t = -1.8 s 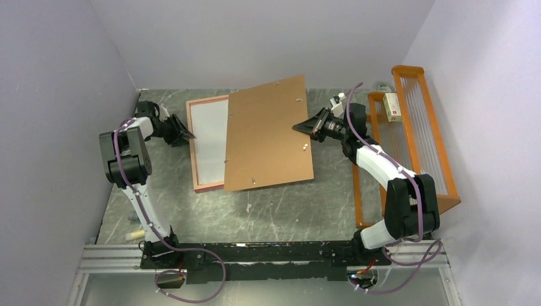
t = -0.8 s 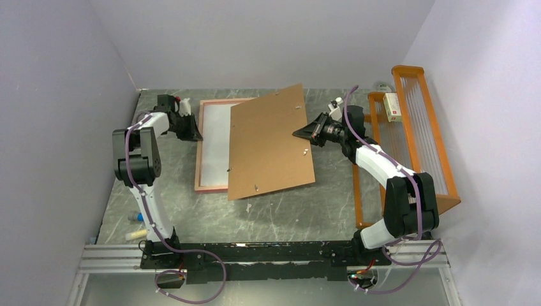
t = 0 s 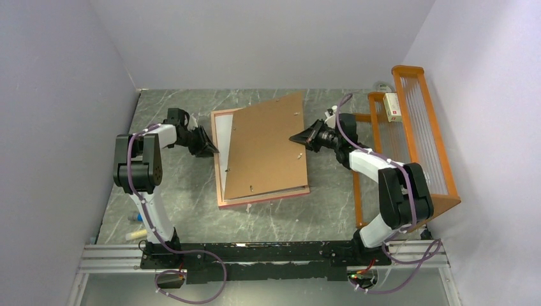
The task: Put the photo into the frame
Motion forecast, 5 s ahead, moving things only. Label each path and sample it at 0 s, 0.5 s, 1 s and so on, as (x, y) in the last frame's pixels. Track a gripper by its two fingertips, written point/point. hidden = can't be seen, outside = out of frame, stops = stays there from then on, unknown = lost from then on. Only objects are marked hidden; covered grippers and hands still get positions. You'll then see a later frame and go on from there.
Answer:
brown backing board: (266, 147) (262, 146) (257, 141) (254, 133) (253, 127) (250, 128) (252, 139) (262, 141) (264, 145) (260, 146) (257, 148)
robot's left gripper: (214, 154)/(218, 151) (205, 150)/(212, 144) (207, 156)/(212, 152) (207, 155)/(214, 152) (204, 161)/(210, 159) (201, 161)/(205, 160) (196, 163)/(201, 161) (208, 164)/(214, 159) (213, 162)/(218, 159) stops
robot's right gripper: (290, 138)/(290, 139) (285, 137)/(285, 137) (282, 132)/(282, 132) (279, 126)/(279, 126) (279, 123)/(279, 123) (278, 123)/(278, 123) (277, 131)/(277, 131) (287, 132)/(287, 132) (288, 136)/(288, 136) (283, 137)/(283, 137) (279, 139)/(279, 139)

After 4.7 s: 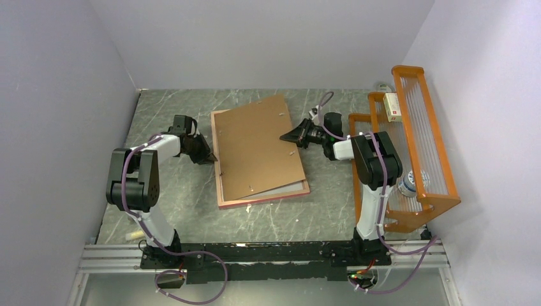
robot's right gripper: (280, 138)/(280, 138) (278, 139)/(280, 142) (274, 143)/(284, 150) (279, 142)/(292, 148) (280, 144)/(294, 150) (289, 141)/(301, 144) (288, 144)/(297, 146) (282, 145)/(289, 147) (285, 134)/(297, 137) (292, 152)/(309, 155) (291, 160)/(306, 161)

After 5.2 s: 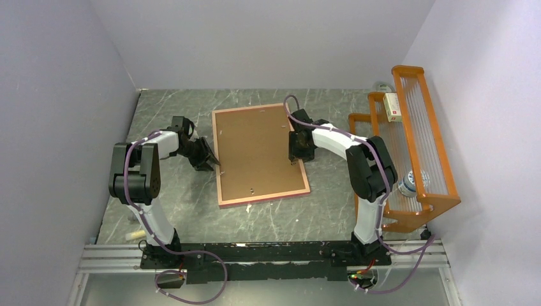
robot's left gripper: (213, 169)/(219, 164) (213, 169)/(219, 164) (213, 169)/(219, 164) (213, 169)/(219, 164) (211, 171)/(220, 164) (215, 177)/(217, 174) (215, 182)/(217, 180) (215, 184)/(217, 182) (215, 183)/(217, 182) (214, 189)/(219, 184) (215, 189)/(220, 184)
robot's right gripper: (293, 161)/(303, 161) (292, 162)/(304, 162) (297, 164)/(303, 164) (298, 163)/(303, 163) (290, 157)/(301, 158) (243, 172)/(246, 173) (224, 176)/(224, 176) (222, 172)/(222, 172) (222, 172)/(224, 172) (242, 172)/(250, 171) (253, 189)/(258, 188)

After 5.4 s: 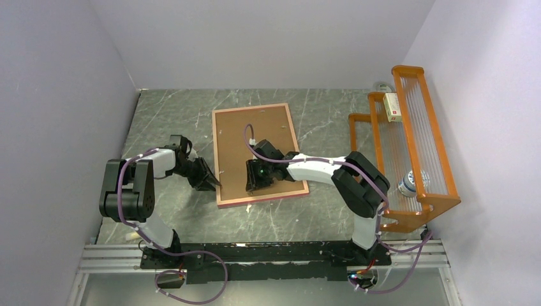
robot's left gripper: (215, 189)/(220, 184) (216, 189)/(220, 184) (215, 189)/(220, 184) (212, 187)/(221, 179) (210, 167)/(221, 158) (211, 162)/(221, 154) stops
robot's right gripper: (247, 190)/(251, 189) (245, 194)/(248, 193) (245, 196)/(250, 195) (250, 163)/(259, 163) (283, 128)/(301, 132) (285, 123)/(298, 126) (283, 126)/(296, 128) (287, 127)/(294, 128) stops

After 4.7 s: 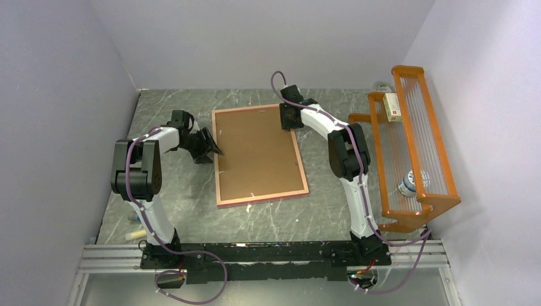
wooden picture frame: (256, 152) (256, 152) (256, 152) (256, 152) (256, 152) (256, 152) (256, 152) (256, 152) (256, 152) (256, 161) (255, 173)
brown backing board: (256, 152) (256, 152) (256, 152) (256, 152) (256, 152) (256, 152) (256, 152) (256, 152) (256, 152) (256, 161) (255, 173)
robot's left gripper: (212, 161)/(222, 154) (212, 161)/(222, 154) (210, 161)/(221, 153) (205, 138)/(218, 130) (207, 135)/(219, 128) (206, 135)/(220, 131) (213, 133)/(218, 132) (214, 133)/(217, 132) (211, 133)/(218, 131) (212, 141)/(223, 135) (211, 156)/(222, 149)
robot's right gripper: (285, 129)/(293, 128) (290, 129)/(293, 128) (285, 132)/(299, 132) (288, 140)/(300, 141) (291, 146)/(301, 147) (291, 147)/(301, 148) (291, 147)/(300, 148) (291, 147)/(299, 148) (290, 146)/(301, 148) (285, 146)/(296, 148) (285, 161)/(296, 164)

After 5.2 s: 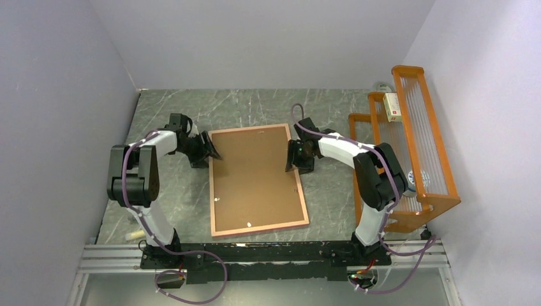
robot's left gripper: (210, 165)/(221, 158) (202, 155)/(215, 147) (211, 131)/(221, 124) (220, 128)/(229, 121) (222, 130)/(231, 124) (221, 128)/(230, 121) (216, 125)/(226, 117) (199, 138)/(210, 129) (196, 144)/(207, 135) (204, 145)/(210, 139) (206, 148)/(212, 141)
robot's right gripper: (287, 170)/(299, 172) (281, 135)/(294, 139) (257, 140)/(265, 146) (258, 132)/(265, 137) (255, 127)/(262, 132) (254, 126)/(260, 131) (259, 128)/(265, 132) (255, 131)/(258, 133) stops

